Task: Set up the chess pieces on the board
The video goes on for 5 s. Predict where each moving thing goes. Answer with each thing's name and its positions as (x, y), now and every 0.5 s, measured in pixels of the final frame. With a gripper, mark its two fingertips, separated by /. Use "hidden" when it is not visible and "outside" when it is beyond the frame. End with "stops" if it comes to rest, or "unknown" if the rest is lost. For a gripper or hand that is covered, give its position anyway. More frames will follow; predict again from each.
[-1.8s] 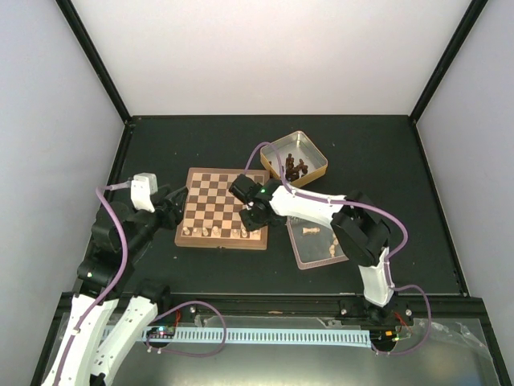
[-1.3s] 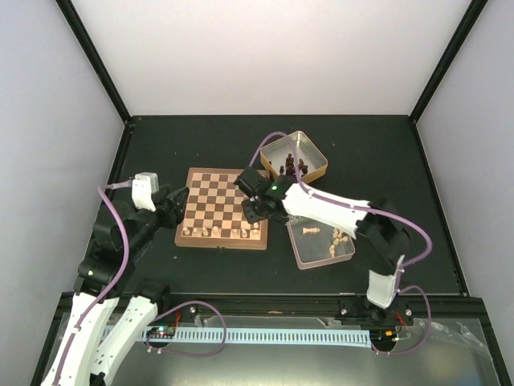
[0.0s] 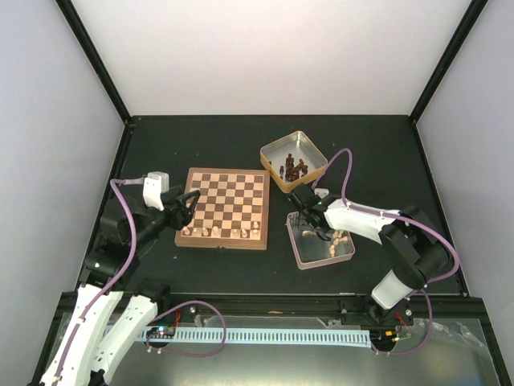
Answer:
light wooden king: (310, 232) hidden hidden hidden hidden (281, 198) (270, 206) (268, 210) (265, 211) (257, 209) hidden
robot's left gripper: (182, 188)/(199, 192) (183, 188)/(200, 192) (183, 188)/(200, 192) (183, 188)/(200, 192) (201, 190)/(215, 192) (238, 198)/(245, 198) (259, 199)/(264, 200) (265, 205)/(269, 206) (266, 207)/(268, 208) (247, 200)/(251, 201) (227, 222)/(232, 224)
robot's right gripper: (306, 221)/(325, 223) (306, 233)/(322, 234) (307, 241)/(317, 241) (310, 240)/(315, 240) (307, 224)/(311, 224) (280, 207)/(283, 204) (267, 214)/(269, 210) (266, 217)/(268, 213) (266, 218)/(268, 213) (268, 218)/(278, 204) (275, 207)/(289, 200)

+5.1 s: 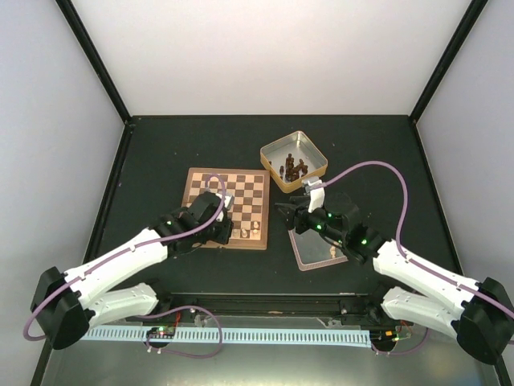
robot's left gripper: (227, 224)/(231, 225) (223, 230)/(228, 231) (224, 227)/(229, 229) (223, 228)/(228, 229) (222, 228)/(229, 230) (222, 228)/(229, 229) (218, 218)/(230, 221) (206, 199)/(223, 203) stops
robot's right gripper: (275, 206)/(289, 200) (276, 205)/(291, 200) (276, 205)/(291, 200) (276, 206)/(290, 200) (275, 206)/(290, 201) (275, 206)/(290, 201) (288, 199)/(304, 198) (326, 219)/(339, 222) (332, 234)/(341, 236) (332, 230)/(338, 231) (332, 228)/(337, 228)

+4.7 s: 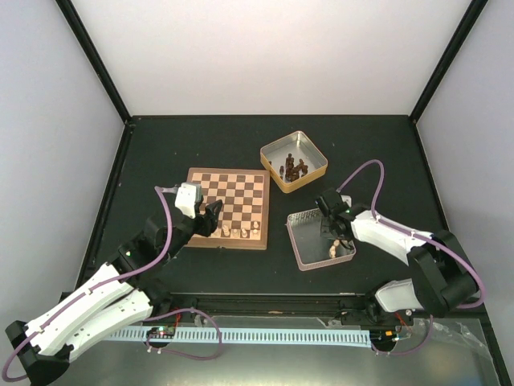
robot's left gripper: (202, 197)/(221, 202) (202, 198)/(221, 202) (202, 198)/(221, 202) (196, 199)/(217, 202) (178, 203)/(201, 202) (170, 205)/(193, 202) (169, 205)/(192, 202) (170, 205)/(193, 202) (171, 206)/(194, 203) (180, 202)/(203, 201) (190, 201)/(212, 202)
robot's right gripper: (333, 229)/(338, 230) (332, 229)/(336, 229) (323, 215)/(324, 215) (285, 209)/(286, 209) (247, 213)/(248, 212) (246, 223)/(248, 222) (244, 224)/(247, 223) (242, 224)/(248, 222) (248, 208)/(256, 205) (313, 216)/(326, 216) (331, 223)/(339, 225)

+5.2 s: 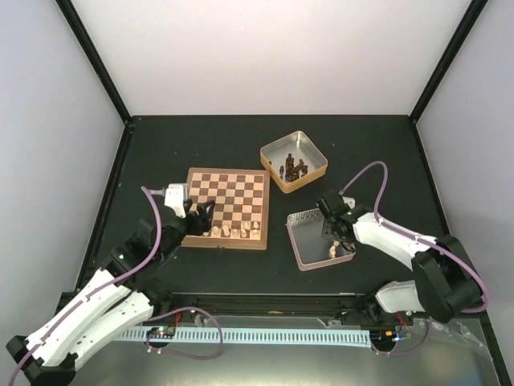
light wooden pawn: (337, 242) (337, 242) hidden hidden hidden hidden hidden hidden (236, 224) stops
robot's left gripper: (191, 201)/(213, 202) (192, 201)/(214, 202) (192, 201)/(215, 202) (189, 202)/(211, 202) (175, 205)/(198, 203) (168, 206)/(192, 203) (167, 206)/(191, 203) (167, 206)/(191, 203) (189, 200)/(211, 204) (202, 197)/(222, 204) (202, 197)/(223, 204)
robot's right gripper: (333, 230)/(342, 232) (334, 236)/(339, 237) (336, 237)/(338, 237) (301, 212)/(303, 212) (237, 210)/(239, 209) (234, 218)/(236, 217) (233, 222)/(237, 221) (230, 217)/(238, 214) (279, 199)/(292, 198) (324, 219)/(337, 221) (319, 222)/(331, 224)

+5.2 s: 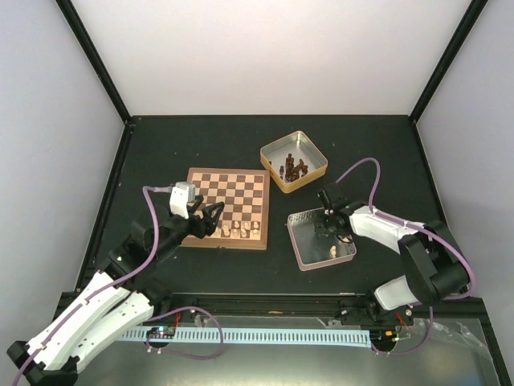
light wooden pawn: hidden hidden hidden hidden (303, 204) (284, 205) hidden hidden (250, 208) hidden hidden
robot's left gripper: (203, 197)/(223, 204) (204, 197)/(225, 204) (205, 197)/(225, 203) (206, 197)/(226, 204) (213, 200)/(232, 206) (245, 202)/(260, 202) (261, 204)/(267, 203) (259, 202)/(263, 201) (257, 203)/(258, 203) (215, 201)/(218, 201) (190, 209)/(193, 209)
robot's right gripper: (318, 225)/(330, 226) (322, 229)/(330, 230) (322, 232)/(329, 232) (321, 227)/(327, 227) (316, 223)/(319, 223) (282, 202)/(284, 200) (261, 210)/(262, 207) (258, 207)/(259, 204) (254, 209)/(259, 199) (264, 206)/(277, 193) (274, 207)/(289, 200)

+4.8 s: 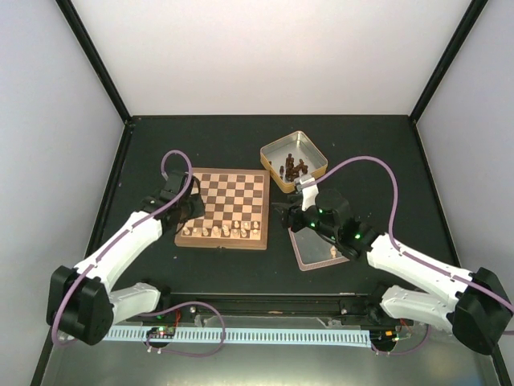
light wooden pawn: (333, 252) (333, 252) (333, 252) (333, 252) (333, 252) (333, 252) (333, 252) (333, 252) hidden (245, 201) (242, 202)
robot's left gripper: (193, 207)/(196, 206) (187, 218)/(190, 217) (186, 218)/(189, 217) (182, 222)/(192, 219) (181, 210)/(192, 206) (190, 200)/(201, 197) (193, 201)/(203, 198) (192, 200)/(203, 198) (181, 199)/(194, 195) (214, 212)/(226, 212) (230, 207)/(243, 211)
robot's right gripper: (272, 206)/(287, 198) (275, 206)/(291, 200) (275, 209)/(292, 203) (279, 206)/(296, 202) (320, 212)/(334, 214) (329, 229)/(340, 232) (331, 245)/(338, 246) (327, 237)/(329, 237) (268, 207)/(270, 207) (246, 195)/(248, 195) (242, 190)/(243, 191)

